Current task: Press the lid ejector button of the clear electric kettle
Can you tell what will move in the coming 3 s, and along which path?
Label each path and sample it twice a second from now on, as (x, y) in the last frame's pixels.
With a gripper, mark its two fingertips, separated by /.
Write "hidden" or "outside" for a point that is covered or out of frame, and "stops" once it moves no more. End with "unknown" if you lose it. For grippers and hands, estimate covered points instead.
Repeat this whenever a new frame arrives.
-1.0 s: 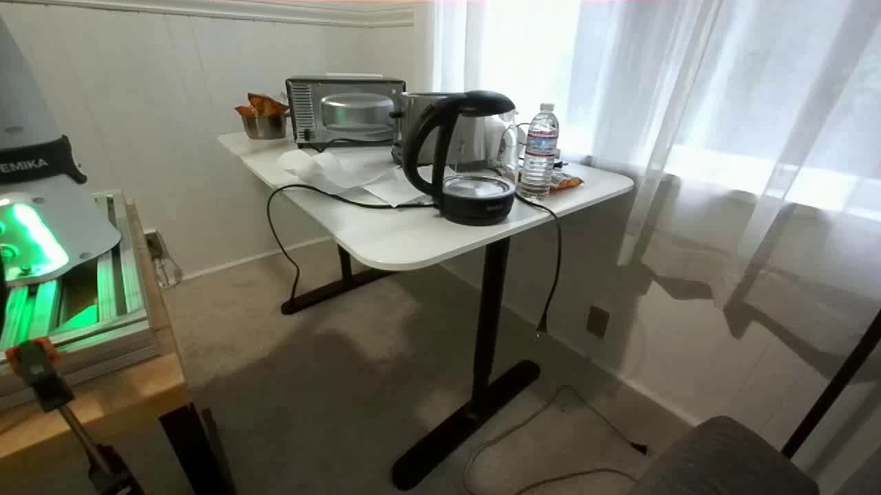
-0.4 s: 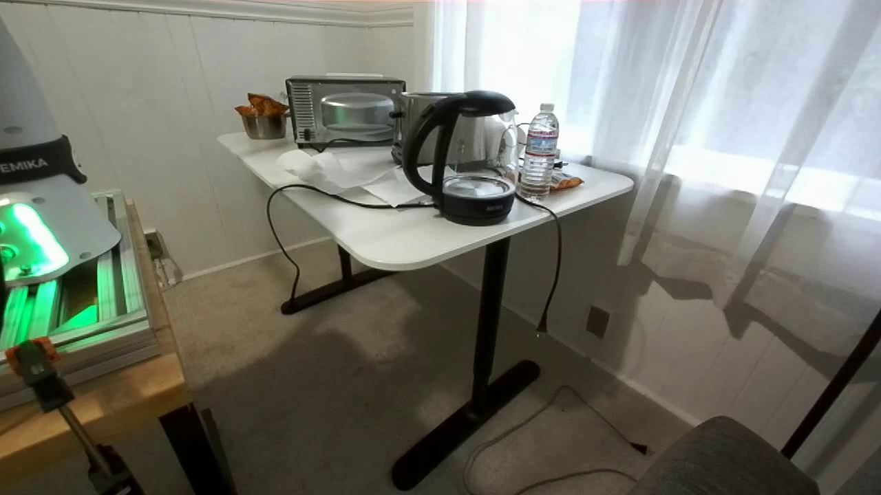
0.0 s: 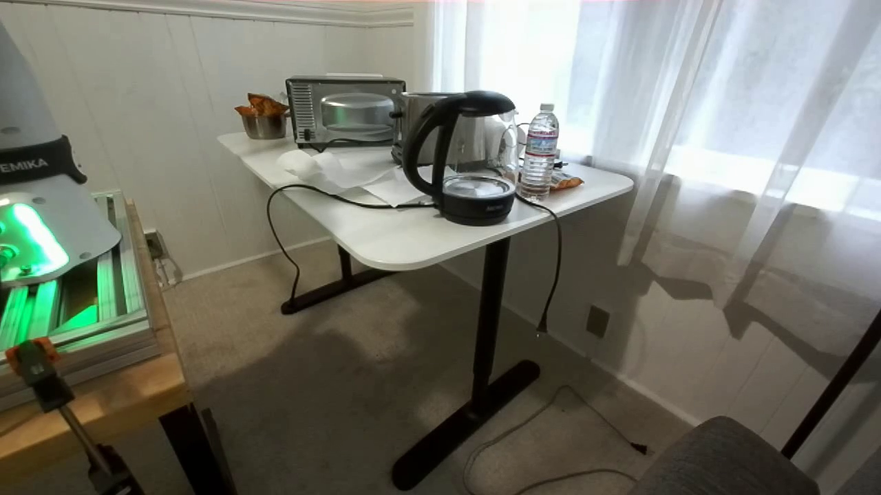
gripper: outside (376, 25)/(367, 26) (393, 77)/(390, 76) (411, 93)/(410, 93) (413, 97)/(412, 96) (423, 108)/(422, 108) (425, 108)/(424, 108)

